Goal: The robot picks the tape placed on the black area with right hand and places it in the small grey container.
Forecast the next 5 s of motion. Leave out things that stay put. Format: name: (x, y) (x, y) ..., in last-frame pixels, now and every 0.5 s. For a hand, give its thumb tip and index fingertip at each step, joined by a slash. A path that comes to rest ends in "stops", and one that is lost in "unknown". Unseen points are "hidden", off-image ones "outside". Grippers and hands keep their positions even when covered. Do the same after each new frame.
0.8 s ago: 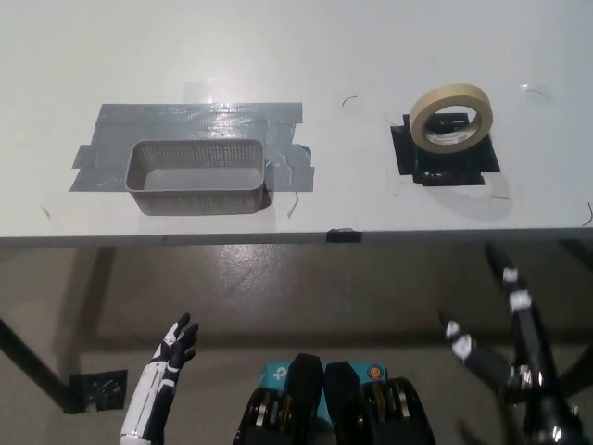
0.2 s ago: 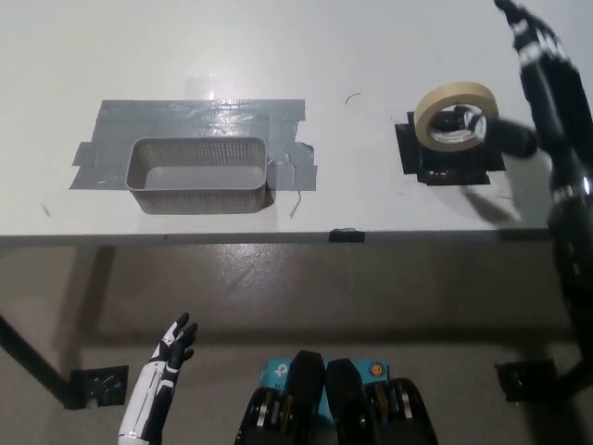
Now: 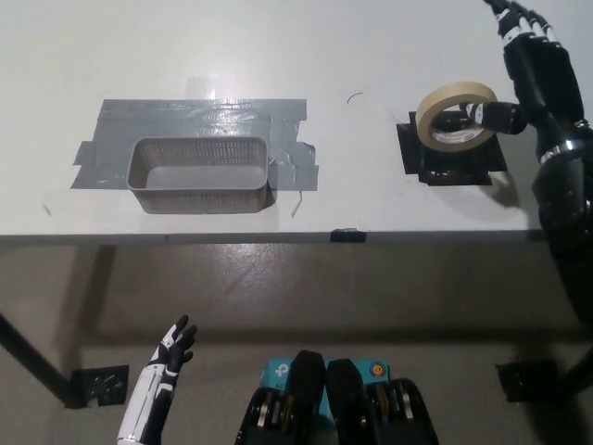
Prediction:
beige masking tape roll: (455, 117) (455, 117) (455, 117) (455, 117) (455, 117) (456, 117) (466, 120) (445, 60) (345, 36) (262, 81) (225, 134)
left robot hand: (190, 354)/(185, 317) (190, 359)/(186, 322) (191, 367)/(187, 329) (191, 359)/(188, 322) (198, 354)/(196, 317) (203, 350)/(202, 313) (203, 345)/(202, 309) (202, 340)/(201, 304) (210, 339)/(210, 302) (224, 335)/(222, 297) (237, 332)/(234, 292)
right robot hand: (435, 121)/(485, 0) (455, 124)/(477, 22) (459, 121)/(478, 21) (467, 130)/(479, 43) (452, 129)/(465, 43) (456, 125)/(468, 66) (465, 119)/(471, 72) (447, 54)/(452, 16) (348, 24)/(350, 0) (260, 66)/(250, 40) (218, 121)/(202, 88)

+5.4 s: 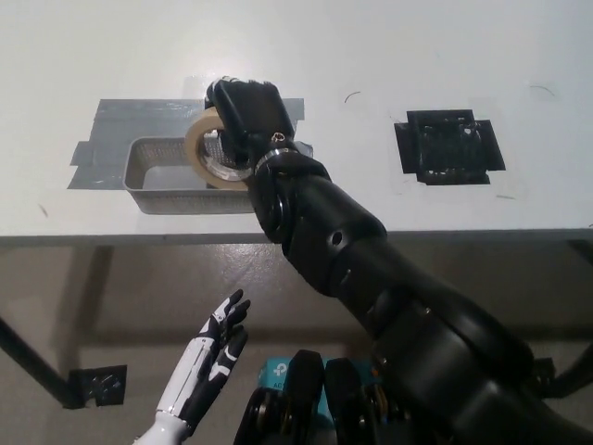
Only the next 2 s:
beige masking tape roll: (228, 148) (220, 161) (212, 168) (203, 167) (196, 170)
right robot hand: (218, 137)/(207, 105) (225, 164)/(208, 113) (274, 174)/(251, 90) (374, 175)/(368, 70) (424, 287)/(454, 177)

